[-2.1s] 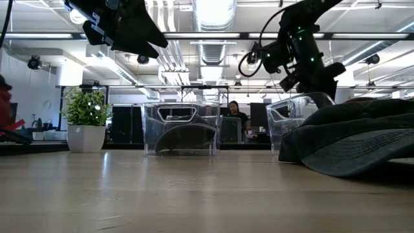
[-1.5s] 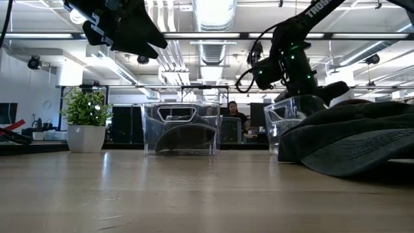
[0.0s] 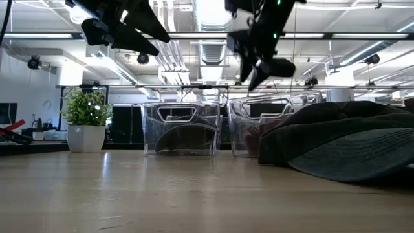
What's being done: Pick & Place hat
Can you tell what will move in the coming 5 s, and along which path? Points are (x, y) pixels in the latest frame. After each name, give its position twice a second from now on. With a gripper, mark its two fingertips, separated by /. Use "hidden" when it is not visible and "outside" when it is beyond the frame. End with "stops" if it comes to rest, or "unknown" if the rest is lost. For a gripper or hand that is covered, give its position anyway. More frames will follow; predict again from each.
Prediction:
clear plastic bin: (181, 129) (181, 129) (180, 129) (177, 129) (174, 129) stops
clear plastic bin: (275, 125) (275, 125) (273, 125) (269, 126) (265, 127) (262, 127) (262, 127) (259, 127) (260, 128) stops
dark gray baseball cap: (183, 137) (183, 137) (182, 137) (179, 137) (175, 137) stops
maroon baseball cap: (278, 133) (278, 133) (276, 133) (269, 133) (263, 133) (259, 133) (259, 133) (256, 133) (255, 129) (261, 116) (262, 122)
robot's left gripper: (156, 51)/(167, 39) (157, 52)/(166, 40) (158, 53)/(167, 43) (159, 56)/(168, 45) (159, 56)/(168, 45) (158, 56)/(167, 47) (157, 57)/(166, 49) (158, 58)/(166, 50) (160, 57)/(169, 48) (174, 62)/(183, 57) (184, 58)/(191, 56)
robot's right gripper: (250, 91)/(242, 83) (326, 64)/(332, 63) (368, 107)/(373, 106) (312, 125)/(316, 122) (280, 97)/(287, 98) (283, 100)/(294, 104) (273, 104)/(289, 111) (262, 115)/(273, 120) (262, 108)/(262, 108) (262, 79)/(263, 79) (257, 101)/(257, 101)

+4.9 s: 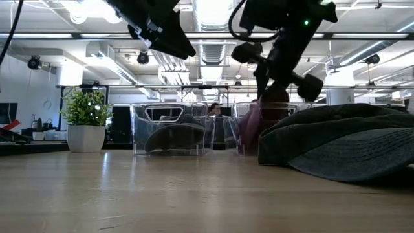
clear plastic bin: (265, 129) (258, 128) (252, 127) (252, 127) (251, 127) (252, 127) (259, 127) stops
maroon baseball cap: (263, 121) (259, 124) (255, 126) (255, 126) (254, 126) (254, 128) (258, 133) (260, 137) stops
robot's left gripper: (183, 57)/(190, 54) (187, 61)/(193, 59) (187, 60)/(195, 56) (176, 77)/(185, 66) (183, 108)/(194, 106) (195, 121)/(206, 121) (200, 119)/(212, 117) (202, 117)/(214, 115) (203, 117)/(215, 114) (202, 93)/(213, 86) (176, 62)/(178, 51)
robot's right gripper: (260, 100)/(260, 100) (251, 107)/(258, 110) (245, 70)/(259, 79) (277, 84)/(285, 85) (281, 107)/(285, 108) (271, 108)/(276, 109) (270, 126)/(274, 128) (275, 112)/(278, 112) (276, 132)/(279, 132) (284, 72)/(288, 76) (354, 44)/(357, 52)

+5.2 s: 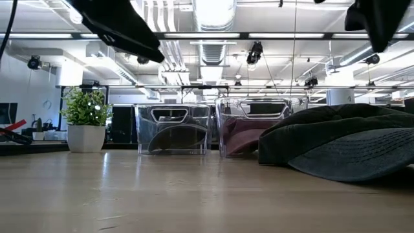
black baseball cap: (345, 142) (345, 142) (345, 142) (342, 142) (339, 141) (338, 141) (338, 141) (338, 141) (332, 137) (324, 131) (324, 104)
maroon baseball cap: hidden hidden hidden hidden hidden hidden hidden hidden hidden (380, 145) (370, 144)
robot's left gripper: (160, 57)/(157, 45) (139, 68)/(133, 55) (133, 82)/(126, 73) (132, 84)/(125, 75) (134, 82)/(129, 71) (134, 81)/(131, 68) (135, 85)/(134, 75) (131, 95)/(131, 88) (131, 96)/(132, 89) (134, 93)/(136, 84) (143, 73)/(144, 58)
robot's right gripper: (388, 40)/(380, 52) outside outside outside (374, 116)/(360, 101) (348, 108)/(343, 101) outside outside (413, 153)/(375, 126) (353, 127)/(339, 107) (340, 97)/(340, 96)

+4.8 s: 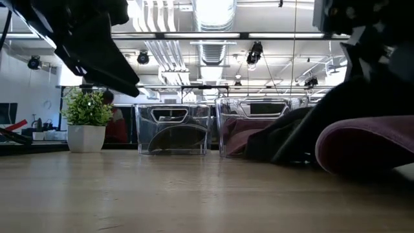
black baseball cap: (323, 124) (325, 73) (257, 8) hidden hidden (214, 1) (178, 4) (164, 4) (151, 4) (143, 4) (146, 5)
robot's left gripper: (135, 89)/(136, 78) (158, 43)/(161, 26) (154, 28)/(164, 19) (172, 8)/outside outside outside outside (177, 4)/outside outside (146, 10)/(152, 2) outside
robot's right gripper: (346, 118)/(340, 109) (327, 28)/(327, 28) outside outside outside outside outside outside outside outside outside

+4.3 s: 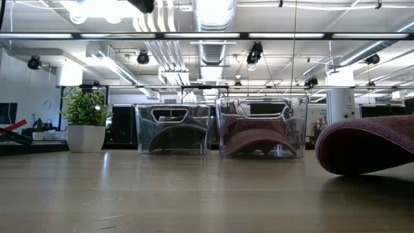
black baseball cap: (142, 4) (145, 5) (148, 6) (153, 9) (167, 25) (182, 40) (192, 56) (186, 76) (185, 87) (188, 91) (191, 87)
robot's left gripper: (150, 3)/outside outside outside outside outside (116, 12)/(122, 6) (91, 10)/(95, 0) (77, 16)/(81, 8) (81, 17)/(85, 7) (88, 24)/(97, 17) (96, 32)/(108, 25)
robot's right gripper: outside outside outside outside outside outside (198, 47)/(198, 47) (190, 58)/(190, 58) (187, 85)/(187, 85) (193, 87)/(193, 87) (201, 50)/(201, 50)

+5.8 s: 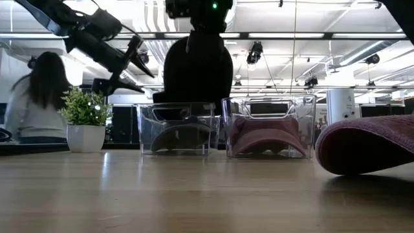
clear plastic bin: (178, 129) (178, 129) (178, 129) (163, 129) (151, 129) (150, 129) (149, 129) (149, 129) (149, 129) (147, 129) (144, 129)
dark gray baseball cap: (180, 137) (180, 137) (180, 137) (166, 137) (154, 137) (153, 137) (152, 137) (152, 137) (152, 137) (150, 137) (147, 137)
black baseball cap: (196, 77) (189, 84) (197, 107) (187, 105) (178, 104) (172, 105) (169, 108) (169, 111) (169, 111) (167, 111) (163, 111)
robot's left gripper: (142, 90)/(151, 77) (151, 107)/(161, 96) (160, 96)/(169, 84) (161, 103)/(169, 90) (157, 108)/(166, 96) (152, 113)/(162, 102) (153, 97)/(162, 86) (126, 86)/(136, 76) (103, 97)/(114, 90) (101, 109)/(113, 103) (102, 117)/(115, 110)
robot's right gripper: (199, 57)/(199, 57) (190, 68)/(190, 67) (195, 95)/(195, 95) (175, 91)/(175, 90) (169, 89)/(169, 85) (179, 75)/(179, 70) (205, 92)/(214, 93) (211, 113)/(220, 116) (217, 110)/(226, 114) (209, 105)/(215, 108) (200, 100)/(202, 97)

